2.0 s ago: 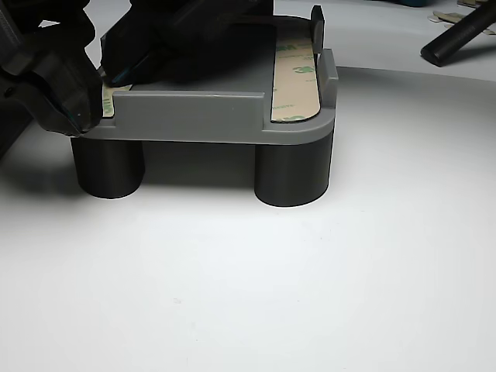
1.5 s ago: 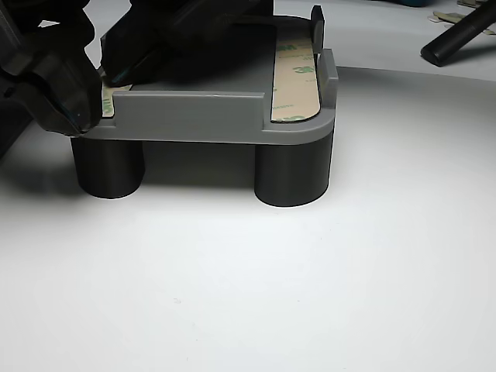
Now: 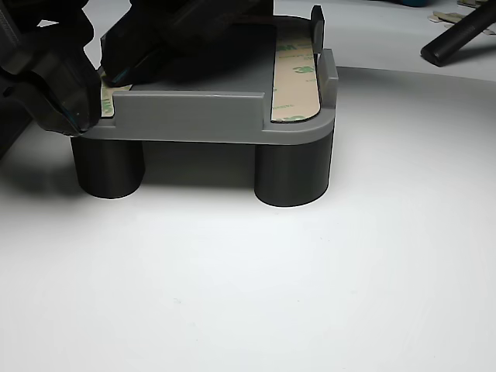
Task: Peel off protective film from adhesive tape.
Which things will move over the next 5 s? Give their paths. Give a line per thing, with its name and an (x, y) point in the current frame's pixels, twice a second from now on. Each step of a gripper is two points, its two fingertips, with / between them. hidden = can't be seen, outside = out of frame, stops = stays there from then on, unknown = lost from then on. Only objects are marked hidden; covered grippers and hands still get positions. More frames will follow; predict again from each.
left gripper: (80, 135)/(86, 131) (79, 135)/(85, 131) (77, 135)/(83, 131) (76, 135)/(82, 131) (67, 132)/(73, 128) (64, 131)/(70, 127) (70, 132)/(76, 128) (73, 133)/(79, 129) (76, 134)/(82, 130) stops

